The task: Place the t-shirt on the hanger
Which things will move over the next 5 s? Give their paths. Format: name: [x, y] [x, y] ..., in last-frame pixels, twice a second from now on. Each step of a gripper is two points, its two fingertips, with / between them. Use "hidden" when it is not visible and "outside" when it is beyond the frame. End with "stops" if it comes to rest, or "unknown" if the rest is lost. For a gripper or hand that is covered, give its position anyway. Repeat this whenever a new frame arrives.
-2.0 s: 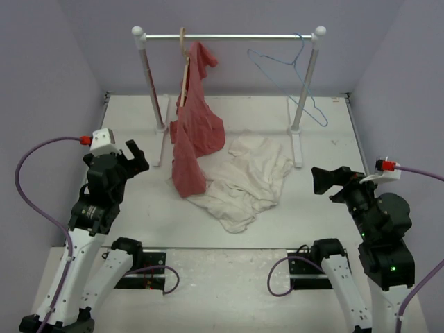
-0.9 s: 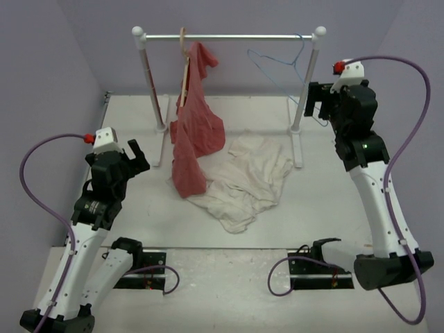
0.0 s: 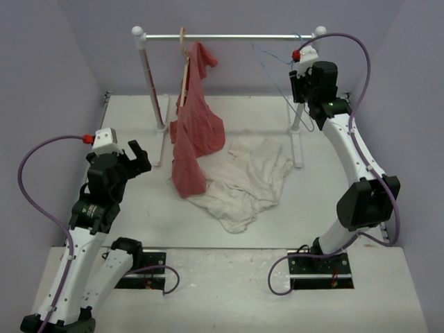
blue wire hanger: [287, 80] [291, 82] [287, 79] [292, 76] [297, 67] [306, 91] [315, 119] [319, 124] [322, 124] stops
white t-shirt: [239, 180] [239, 180] [239, 180] [239, 180] [239, 180] [239, 180] [239, 180] [242, 180] [249, 178] [249, 179] [225, 195]
robot's left gripper: [118, 160]/[145, 153] [120, 160]/[147, 153] [120, 160]/[147, 153] [121, 160]/[147, 153] [117, 160]/[144, 152] [113, 129]/[141, 127] [196, 173]/[216, 188] [214, 186]/[230, 194] [244, 171]/[244, 171] [228, 150]/[229, 150] [185, 184]/[186, 184]
robot's right gripper: [294, 89]/[301, 86] [291, 104]/[300, 101] [295, 118]/[299, 117] [298, 111]/[298, 111] [302, 107]/[302, 107] [304, 149]/[304, 149] [312, 163]/[313, 163] [317, 166]/[317, 166] stops

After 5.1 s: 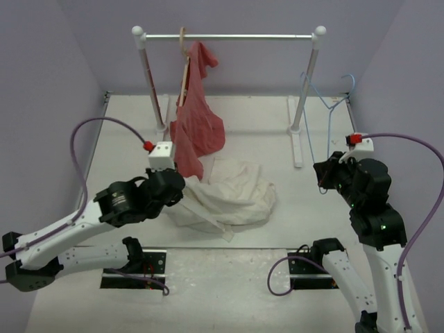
blue wire hanger: [323, 123] [330, 123] [336, 123] [335, 123] [332, 123] [323, 126] [306, 134] [290, 140] [284, 142] stops
white t-shirt: [222, 197] [217, 203] [216, 207] [216, 207] [215, 207] [214, 206] [211, 205] [207, 205] stops
robot's left gripper: [175, 180]/[181, 180] [227, 178]/[248, 187] [268, 181]/[277, 187] [263, 178]/[269, 182] [264, 185]/[266, 186] [263, 183]/[263, 183] [240, 145]/[240, 145] [214, 181]/[221, 184] [210, 178]/[215, 180] [214, 170]/[217, 170] [214, 172]/[220, 173]
robot's right gripper: [316, 164]/[316, 164] [316, 163]/[317, 163] [324, 165]/[324, 165] [324, 165]/[324, 165] [321, 164]/[321, 164] [316, 166]/[316, 166] [300, 178]/[300, 178] [290, 182]/[290, 182] stops

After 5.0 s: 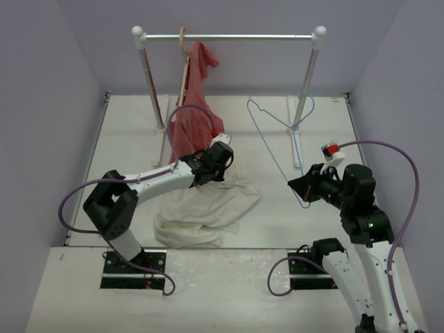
blue wire hanger: [284, 142] [281, 142] [276, 144] [272, 151] [268, 165] [262, 169] [252, 163] [243, 157] [262, 151] [299, 144] [302, 145]
white t-shirt: [205, 205] [205, 205] [205, 205] [205, 205] [203, 203] [202, 202] [199, 201] stops
robot's left gripper: [214, 172]/[220, 173] [212, 176]/[217, 177] [215, 176]/[215, 176] [212, 149]/[212, 149] [217, 135]/[217, 135] [221, 140]/[221, 140] [223, 136]/[223, 136] [231, 124]/[231, 124] [198, 136]/[207, 137] [207, 149]/[215, 150] [198, 140]/[205, 140]
robot's right gripper: [290, 182]/[290, 182] [289, 181]/[289, 181] [289, 181]/[289, 181] [280, 193]/[280, 193] [282, 210]/[282, 210] [278, 203]/[278, 203] [267, 199]/[267, 199] [254, 194]/[254, 194] [270, 188]/[270, 188] [294, 186]/[294, 186] [297, 186]/[297, 186]

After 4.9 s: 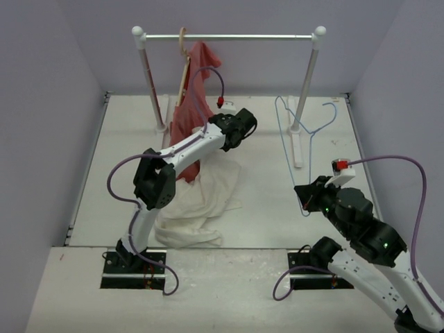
blue wire hanger: [302, 145] [300, 144] [291, 145] [287, 145] [259, 169] [254, 179] [256, 164] [253, 154] [252, 162] [265, 150] [302, 143]
white t-shirt: [197, 199] [197, 199] [197, 199] [197, 199] [197, 198] [197, 200] [198, 193] [198, 189] [197, 193] [208, 180] [245, 148]
robot's left gripper: [205, 142]/[212, 143] [199, 139]/[203, 140] [199, 139]/[206, 140] [200, 143]/[200, 143] [217, 130]/[217, 130] [218, 142]/[218, 142] [214, 135]/[214, 135] [217, 116]/[217, 116] [227, 124]/[227, 124] [238, 131]/[238, 131] [236, 97]/[236, 97]
robot's right gripper: [296, 186]/[296, 186] [296, 186]/[296, 186] [289, 186]/[289, 186] [288, 185]/[288, 185] [267, 205]/[267, 205] [268, 217]/[268, 217] [268, 198]/[268, 198] [262, 193]/[262, 193] [259, 202]/[259, 202] [262, 183]/[262, 183] [295, 184]/[295, 184]

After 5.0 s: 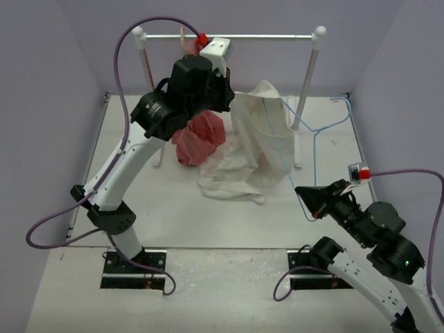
blue wire hanger: [305, 142] [276, 170] [272, 155] [255, 145] [265, 126] [268, 129] [261, 136] [252, 152] [248, 161] [244, 166] [246, 160]
white t-shirt: [247, 146] [235, 155] [235, 162] [235, 153] [239, 139] [241, 138] [239, 146] [234, 158] [230, 165] [230, 174] [228, 175]
robot's left gripper: [235, 96]/[235, 96] [237, 100]/[237, 100] [249, 128]/[249, 128] [262, 127]/[262, 127] [274, 148]/[274, 148] [257, 142]/[269, 155] [204, 98]/[235, 120] [230, 126]/[241, 158] [247, 132]/[247, 156] [253, 147]/[251, 157] [250, 159]/[250, 160]
robot's right gripper: [296, 186]/[296, 186] [288, 208]/[288, 208] [280, 191]/[280, 191] [263, 186]/[263, 186] [271, 165]/[271, 165] [274, 172]/[274, 172] [270, 178]/[270, 178] [274, 191]/[274, 191] [278, 199]/[278, 199] [275, 202]/[275, 202] [278, 201]/[278, 199]

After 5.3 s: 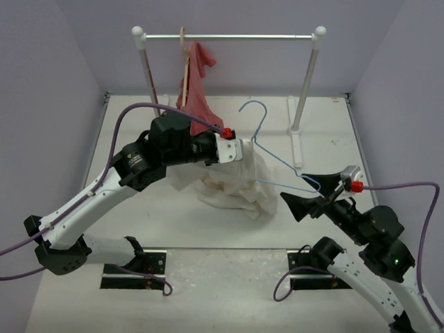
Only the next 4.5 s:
blue wire hanger: [248, 155] [240, 133] stops
robot's left gripper: [241, 142]/[241, 143] [230, 123]/[230, 123] [234, 124]/[234, 125] [236, 126]/[236, 126] [233, 125]/[233, 125] [233, 127]/[234, 127] stops
robot's right gripper: [282, 191]/[301, 174] [269, 178]/[276, 174] [241, 174]/[248, 172] [245, 160]/[253, 160] [249, 165]/[257, 165] [245, 163]/[255, 162] [244, 153]/[251, 152] [250, 161]/[255, 161] [251, 168]/[257, 167] [251, 172]/[256, 171]

